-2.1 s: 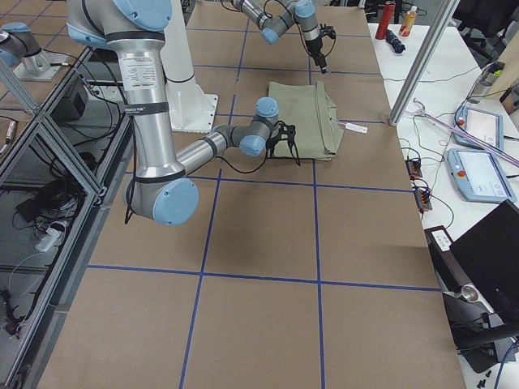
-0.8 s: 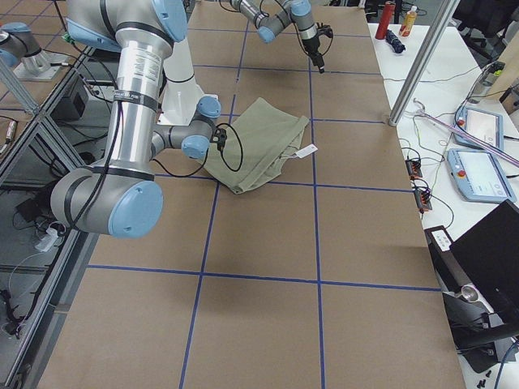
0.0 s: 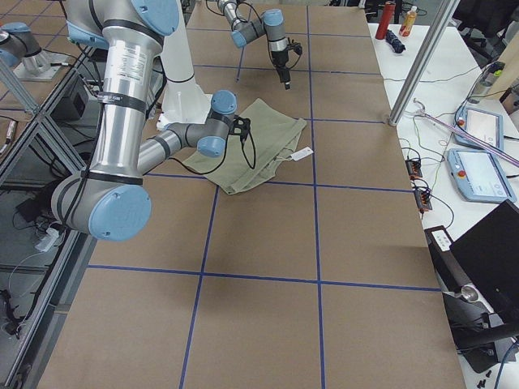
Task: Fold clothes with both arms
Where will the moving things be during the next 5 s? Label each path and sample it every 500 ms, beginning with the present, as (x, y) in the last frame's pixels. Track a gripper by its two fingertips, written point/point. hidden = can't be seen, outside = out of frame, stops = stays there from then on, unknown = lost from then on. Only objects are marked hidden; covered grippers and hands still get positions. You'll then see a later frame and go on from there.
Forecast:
olive green shirt with white tag: (247, 146) (247, 146) (247, 146) (247, 146) (252, 143) (268, 135) (285, 126) (297, 120) (303, 120) stops
robot's left gripper: (285, 83)/(289, 90) (254, 97)/(260, 104) (254, 99)/(260, 106) (258, 104)/(259, 105) (269, 99)/(269, 100) (293, 88)/(293, 88) (320, 87)/(320, 87) (343, 93)/(343, 93) (352, 95)/(353, 96) (354, 85)/(356, 92) (340, 72)/(341, 79)
robot's right gripper: (221, 131)/(216, 150) (246, 126)/(241, 146) (251, 126)/(246, 146) (252, 127)/(247, 147) (252, 128)/(247, 148) (252, 128)/(247, 148) (254, 125)/(250, 146) (255, 125)/(250, 145) (257, 126)/(252, 146) (263, 129)/(258, 149) (268, 124)/(266, 140)

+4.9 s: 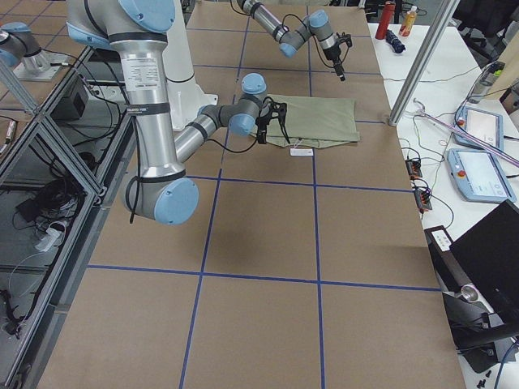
robot's left gripper: (342, 74)/(343, 81) (331, 61)/(331, 69) (328, 59)/(327, 67) stops
robot's right gripper: (267, 126)/(265, 143) (265, 118)/(265, 131) (257, 123)/(259, 134) (256, 127)/(259, 138) (258, 133)/(262, 143) (261, 145)/(266, 155) (272, 128)/(277, 139) (280, 124)/(285, 135) (276, 130)/(281, 140) stops

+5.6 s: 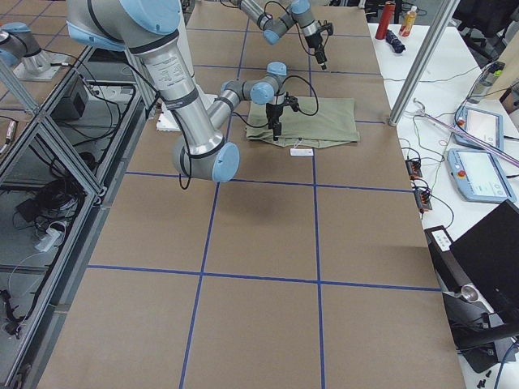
robot's right gripper: (270, 130)/(275, 141) (267, 133)/(272, 143) (270, 134)/(275, 145) (272, 139)/(277, 150) (274, 145)/(279, 156) (278, 142)/(283, 154) (287, 129)/(293, 140) (296, 129)/(303, 139) (302, 135)/(309, 146) (304, 137)/(311, 147) (309, 144)/(317, 154)

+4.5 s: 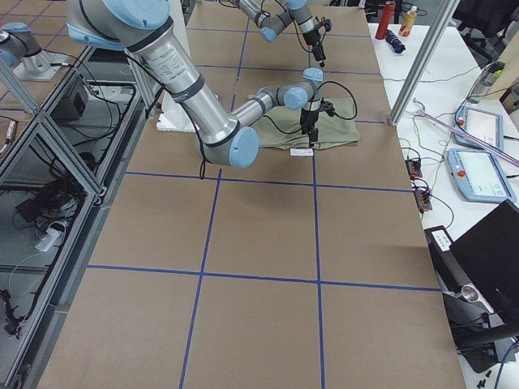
robot's left gripper: (324, 61)/(323, 68) (324, 61)/(323, 68) (324, 61)/(323, 68) (324, 61)/(323, 68) (324, 61)/(323, 67) (323, 61)/(321, 67) (323, 61)/(321, 67) (323, 60)/(321, 67) (313, 59)/(312, 64) (288, 55)/(291, 57) (259, 79)/(264, 82)
robot's right gripper: (304, 137)/(311, 147) (309, 144)/(317, 154) (313, 150)/(322, 160) (322, 134)/(330, 144) (330, 133)/(339, 143) (334, 137)/(343, 147) (339, 141)/(348, 152) (342, 145)/(351, 155) (341, 129)/(349, 140) (321, 117)/(328, 130) (300, 117)/(306, 132)

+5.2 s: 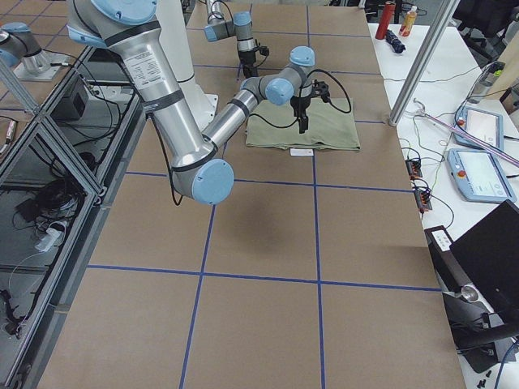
robot's left gripper: (250, 87)/(255, 90) (248, 95)/(253, 100) (248, 95)/(254, 101) (249, 96)/(254, 102) (250, 97)/(255, 102) (252, 98)/(255, 102) (253, 99)/(255, 101) (252, 100)/(252, 100) (251, 98)/(251, 98) stops
robot's right gripper: (296, 117)/(301, 133) (292, 117)/(297, 133) (291, 118)/(296, 133) (291, 119)/(296, 134) (291, 120)/(296, 135) (291, 120)/(296, 135) (291, 120)/(296, 135) (290, 121)/(295, 136) (279, 119)/(278, 134) (260, 119)/(252, 133) (251, 123)/(242, 135)

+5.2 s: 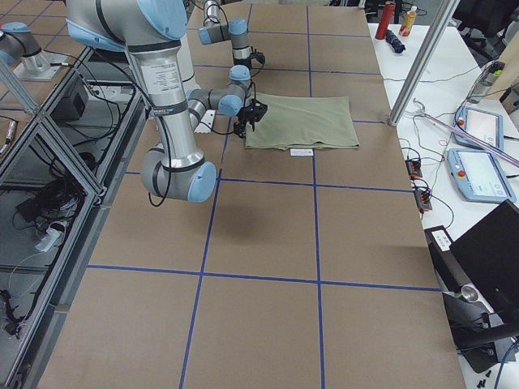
olive green shirt with white tag: (301, 122) (301, 122) (301, 122) (301, 122) (301, 122) (301, 122) (300, 121) (299, 121) (297, 121) (282, 118) (268, 117)
robot's left gripper: (249, 97)/(249, 97) (249, 96)/(249, 97) (249, 96)/(249, 97) (249, 96)/(249, 97) (249, 96)/(249, 97) (248, 97)/(249, 97) (248, 97)/(249, 97) (248, 97)/(249, 97) (247, 92)/(247, 92) (232, 80)/(232, 80) (226, 78)/(226, 78)
robot's right gripper: (251, 126)/(242, 138) (252, 130)/(243, 141) (253, 131)/(243, 143) (252, 132)/(242, 143) (251, 132)/(240, 143) (250, 134)/(241, 143) (248, 135)/(244, 140) (248, 132)/(248, 132) (246, 123)/(246, 123) (227, 106)/(227, 107) (225, 106)/(225, 106)

